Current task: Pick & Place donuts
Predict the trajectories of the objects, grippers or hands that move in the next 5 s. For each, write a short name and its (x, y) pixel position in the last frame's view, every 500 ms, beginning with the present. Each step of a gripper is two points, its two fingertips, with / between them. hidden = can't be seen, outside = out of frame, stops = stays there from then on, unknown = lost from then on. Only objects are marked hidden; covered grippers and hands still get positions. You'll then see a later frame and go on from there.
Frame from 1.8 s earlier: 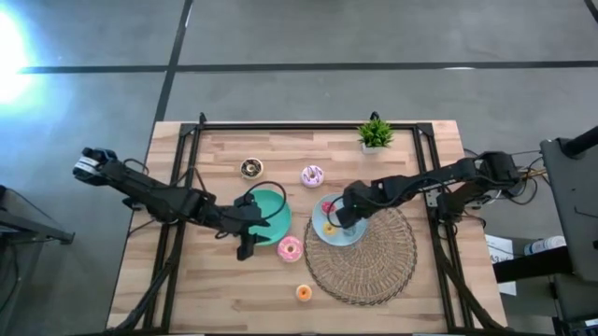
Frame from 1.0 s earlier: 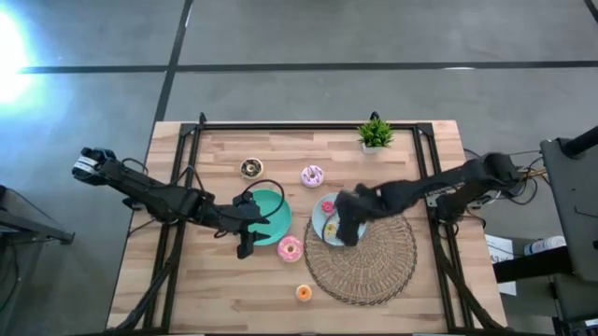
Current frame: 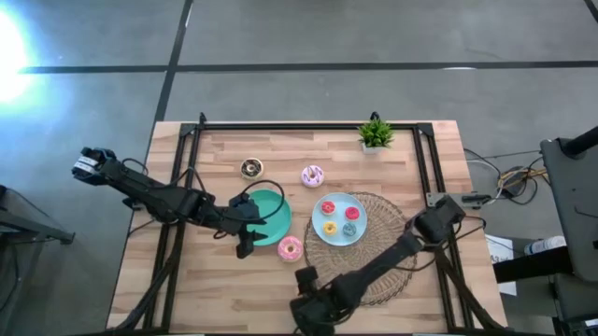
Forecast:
small orange donut: hidden hidden hidden hidden hidden (293, 211) (292, 210) (291, 209) (293, 209) (298, 226) (324, 218)
robot's left gripper: (266, 224)/(268, 235) (263, 225)/(265, 236) (262, 229)/(263, 240) (257, 232)/(257, 244) (264, 233)/(263, 246) (275, 218)/(278, 231) (279, 213)/(284, 226) (285, 204)/(291, 216) (290, 210)/(290, 212) (295, 227)/(295, 227) (323, 225)/(323, 225)
robot's right gripper: (303, 309)/(299, 295) (306, 308)/(304, 297) (304, 291)/(304, 286) (300, 269)/(300, 269) (299, 230)/(299, 230) (293, 211)/(293, 211) (293, 209)/(293, 209) (293, 207)/(293, 207) (295, 209)/(295, 210) (313, 197)/(317, 198) (348, 167)/(352, 167)

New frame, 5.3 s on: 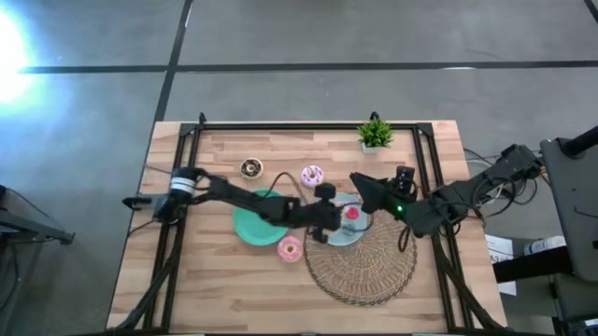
robot's left gripper: (342, 209)/(342, 209) (341, 203)/(341, 203) (335, 201)/(335, 208) (308, 231)/(305, 240) (267, 251)/(263, 260) (249, 247)/(248, 257) (237, 237)/(236, 247) (224, 226)/(222, 235) (223, 210)/(222, 219) (224, 199)/(225, 207) (223, 195)/(225, 202)
robot's right gripper: (351, 174)/(355, 174) (357, 184)/(360, 182) (361, 181)/(365, 179) (356, 193)/(360, 189) (326, 235)/(330, 229) (299, 269)/(299, 259) (290, 269)/(289, 255) (289, 265)/(290, 251) (292, 260)/(293, 251) (283, 236)/(283, 235) (271, 227)/(271, 225)

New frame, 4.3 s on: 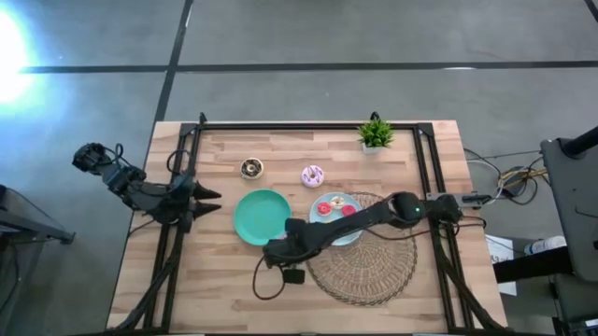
robot's right gripper: (288, 252)/(288, 252) (269, 221)/(269, 220) (271, 231)/(271, 223) (275, 224)/(275, 211) (299, 193)/(299, 182) (301, 188)/(303, 177) (309, 188)/(311, 178) (309, 187)/(311, 177) (311, 188)/(314, 178) (312, 181)/(314, 175) (296, 177)/(296, 176)

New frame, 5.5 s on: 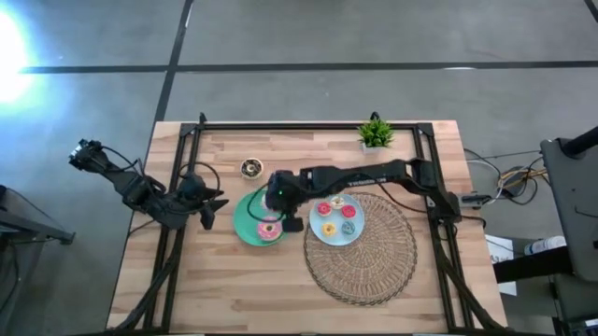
chocolate donut: (251, 168) (251, 168) (251, 168) (251, 168) (251, 168) (251, 168) (251, 168) (251, 168) (252, 168) (245, 165) (252, 215)
robot's left gripper: (224, 193)/(228, 199) (222, 190)/(226, 197) (222, 194)/(225, 200) (220, 194)/(224, 201) (233, 192)/(236, 200) (240, 172)/(243, 178) (248, 167)/(249, 176) (251, 171)/(250, 179) (252, 170)/(252, 175) (245, 171)/(245, 171) (251, 220)/(251, 220)
robot's right gripper: (275, 206)/(275, 206) (269, 210)/(269, 210) (267, 215)/(267, 208) (267, 208)/(267, 196) (276, 189)/(278, 177) (285, 184)/(289, 172) (303, 186)/(306, 173) (315, 191)/(319, 179) (330, 190)/(336, 178) (334, 192)/(341, 180) (325, 192)/(330, 180)

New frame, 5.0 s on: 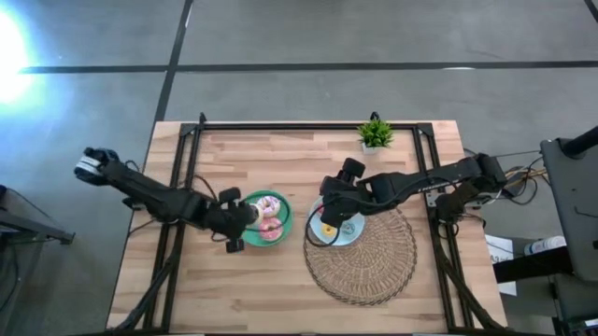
robot's left gripper: (251, 220)/(251, 220) (253, 220)/(254, 227) (248, 216)/(251, 225) (259, 212)/(261, 221) (239, 190)/(240, 199) (233, 197)/(232, 204) (220, 192)/(219, 200) (235, 195)/(235, 201) (234, 187)/(235, 194) (233, 182)/(234, 188) (236, 195)/(235, 204)
robot's right gripper: (325, 192)/(330, 180) (323, 197)/(328, 185) (323, 198)/(328, 185) (340, 201)/(346, 190) (363, 183)/(371, 176) (365, 200)/(366, 192) (374, 198)/(374, 190) (371, 198)/(372, 191) (369, 205)/(371, 197) stops

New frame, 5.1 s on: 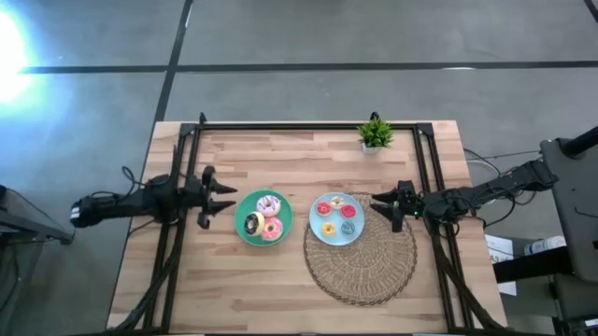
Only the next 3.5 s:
robot's right gripper: (369, 205)/(371, 197) (369, 205)/(371, 197) (369, 205)/(371, 197) (371, 207)/(371, 196) (378, 218)/(374, 206) stops

